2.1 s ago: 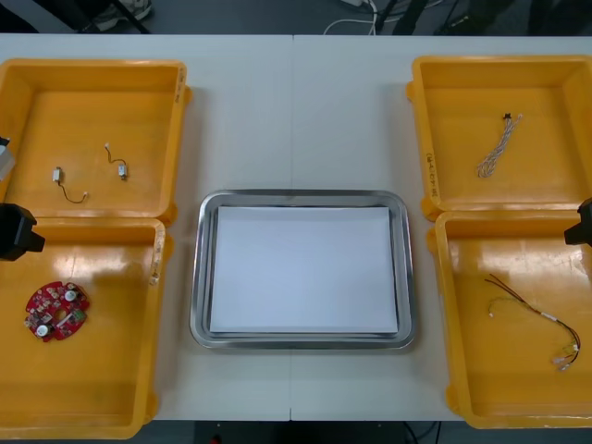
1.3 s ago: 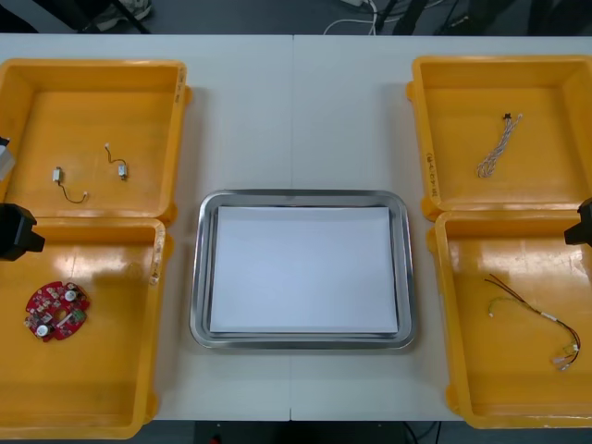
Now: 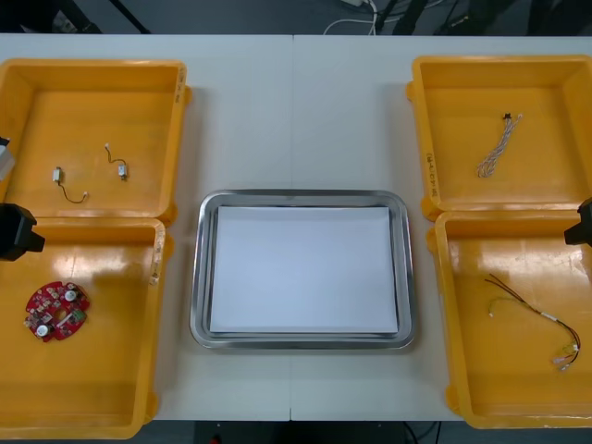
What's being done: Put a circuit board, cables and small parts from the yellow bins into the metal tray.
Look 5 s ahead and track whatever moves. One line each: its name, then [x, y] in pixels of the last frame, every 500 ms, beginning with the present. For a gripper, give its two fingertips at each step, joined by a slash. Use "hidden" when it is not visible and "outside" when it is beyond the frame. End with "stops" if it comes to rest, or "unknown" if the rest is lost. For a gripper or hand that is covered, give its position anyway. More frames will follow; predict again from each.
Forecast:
robot's left gripper: [41, 246]/[7, 245] [41, 246]/[7, 245] [41, 246]/[7, 245] [41, 246]/[7, 245] [41, 246]/[7, 245] [41, 248]/[6, 247] [40, 249]/[5, 247] [37, 243]/[1, 243] [41, 238]/[4, 246] [40, 243]/[5, 261] [58, 271]/[25, 290]
robot's right gripper: [567, 240]/outside [567, 240]/outside [567, 240]/outside [567, 240]/outside [567, 240]/outside [567, 240]/outside [568, 232]/outside [561, 246]/outside [555, 275]/[588, 278] [551, 295]/[582, 296] [553, 309]/[583, 303]

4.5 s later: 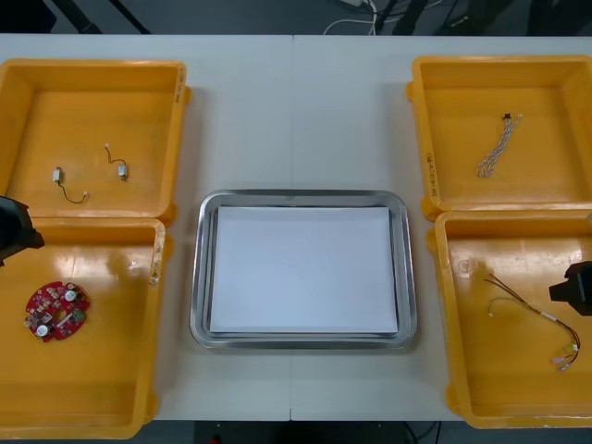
round red circuit board: [57, 311] [57, 311] [57, 311] [57, 311] [57, 311] [57, 311] [57, 311] [63, 304] hidden hidden [94, 207]
red, black and yellow wire harness: [541, 320] [541, 320] [541, 320] [541, 320] [541, 320] [541, 320] [541, 320] [537, 311] [540, 312] [573, 304] [589, 280]
robot's left gripper: [40, 243]/[5, 261] [58, 271]/[25, 290] [76, 284]/[45, 302] [85, 290]/[55, 307] [91, 293]/[62, 310] [98, 307]/[69, 323] [87, 314]/[80, 318] [85, 314]/[82, 316] [68, 323]/[63, 325] [75, 271]/[71, 272] [116, 227]/[112, 228]
robot's right gripper: [551, 295]/[582, 296] [553, 309]/[583, 303] [559, 301]/[587, 292] [535, 308]/[560, 298] [542, 312]/[565, 298] [528, 318]/[551, 306] [534, 319]/[549, 311] [541, 313]/[541, 313] [546, 315]/[547, 315] [587, 306]/[587, 306] outside

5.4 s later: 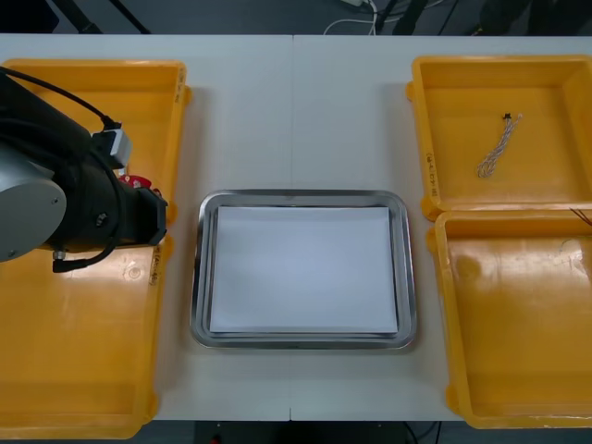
round red circuit board: [132, 208] [165, 235] [197, 263] hidden hidden hidden hidden hidden hidden hidden hidden
red, black and yellow wire harness: [590, 237] [574, 218] [557, 200] [538, 204] [519, 214] [499, 224] [496, 222] stops
robot's left gripper: [150, 229]/[145, 230] [187, 248]/[183, 248] [209, 282]/[204, 282] [210, 298]/[206, 298] [228, 295]/[224, 295] [249, 304]/[245, 304] [257, 309]/[253, 309] [261, 308]/[257, 308] [263, 311]/[260, 312] [279, 307]/[250, 311] [280, 301]/[250, 306]
robot's right gripper: outside outside [570, 192]/[570, 192] [529, 202]/[529, 202] [502, 219]/[502, 219] [494, 218]/[494, 218] stops

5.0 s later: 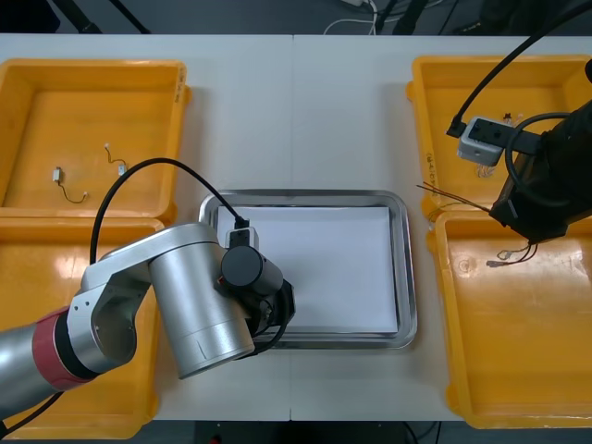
red, black and yellow wire harness: [494, 223] [461, 231] [417, 244] [378, 260] [359, 283] [366, 293] [357, 295] [357, 299] [354, 295] stops
robot's left gripper: [280, 301]/[250, 306] [271, 260]/[240, 268] [225, 215]/[193, 225] [177, 184]/[144, 192] [130, 146]/[97, 150] [82, 147]/[48, 150] [60, 147]/[27, 149] [60, 151]/[30, 150] [63, 149]/[34, 149] [64, 165]/[36, 166] [64, 168]/[36, 169]
robot's right gripper: [493, 215]/[494, 215] [462, 224]/[462, 224] [424, 233]/[424, 232] [382, 251]/[382, 251] [362, 274]/[362, 273] [372, 286]/[372, 286] [360, 291]/[360, 291] [360, 294]/[360, 293] [358, 293]/[357, 281] [361, 301]/[358, 270] [383, 286]/[384, 255]

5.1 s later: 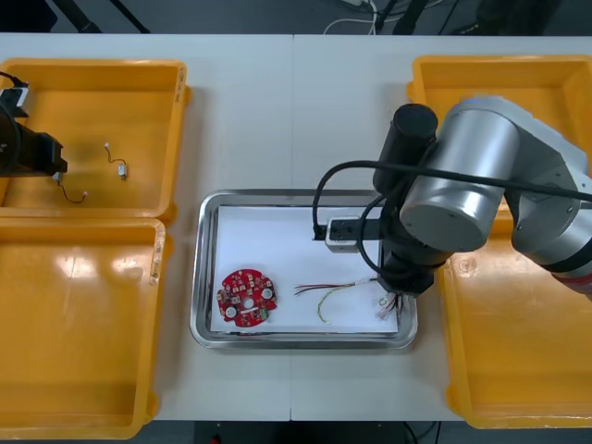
small silver part with wire lead: [65, 185] [65, 185] [65, 185] [60, 185] [61, 187] [55, 185] [69, 178] [131, 187] [184, 205] [225, 228] [250, 243]
robot's left gripper: [63, 168]/[35, 169] [64, 173]/[36, 173] [66, 173]/[39, 173] [56, 179]/[50, 178] [58, 183]/[51, 183] [55, 176]/[48, 175] [68, 166]/[60, 164] [132, 178]/[125, 177] [186, 192]/[178, 193] [232, 218]/[225, 217] [243, 229]/[236, 229]
robot's right gripper: [390, 281]/[392, 250] [404, 230]/[414, 201] [458, 165]/[479, 145] [515, 137]/[544, 124] [529, 134]/[559, 126] [530, 117]/[561, 114] [517, 114]/[549, 115] [505, 120]/[534, 125] [505, 122]/[533, 128] [498, 128]/[522, 142] [493, 132]/[517, 146]

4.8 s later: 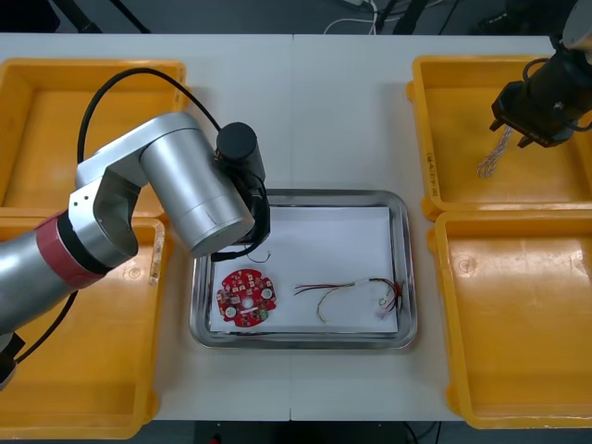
twisted white and purple cable: [498, 148] [498, 148] [498, 148] [498, 149] [496, 149] [494, 148] [503, 130] [516, 131] [508, 118] [494, 100] [483, 85]
robot's left gripper: [240, 229]/[233, 229] [244, 231]/[238, 232] [249, 232]/[234, 233] [255, 232]/[227, 233] [255, 219]/[224, 222] [217, 188]/[184, 194] [164, 159]/[130, 164] [127, 156]/[95, 154] [115, 151]/[85, 153] [124, 158]/[95, 158] [123, 164]/[95, 165]
robot's right gripper: [494, 130]/[518, 145] [493, 132]/[516, 147] [487, 141]/[509, 156] [481, 153]/[502, 168] [481, 159]/[484, 162] [485, 160]/[485, 160] [504, 128]/[505, 128] [529, 109]/[529, 109] [548, 82]/[549, 82] [514, 64]/[515, 64] [485, 63]/[486, 63]

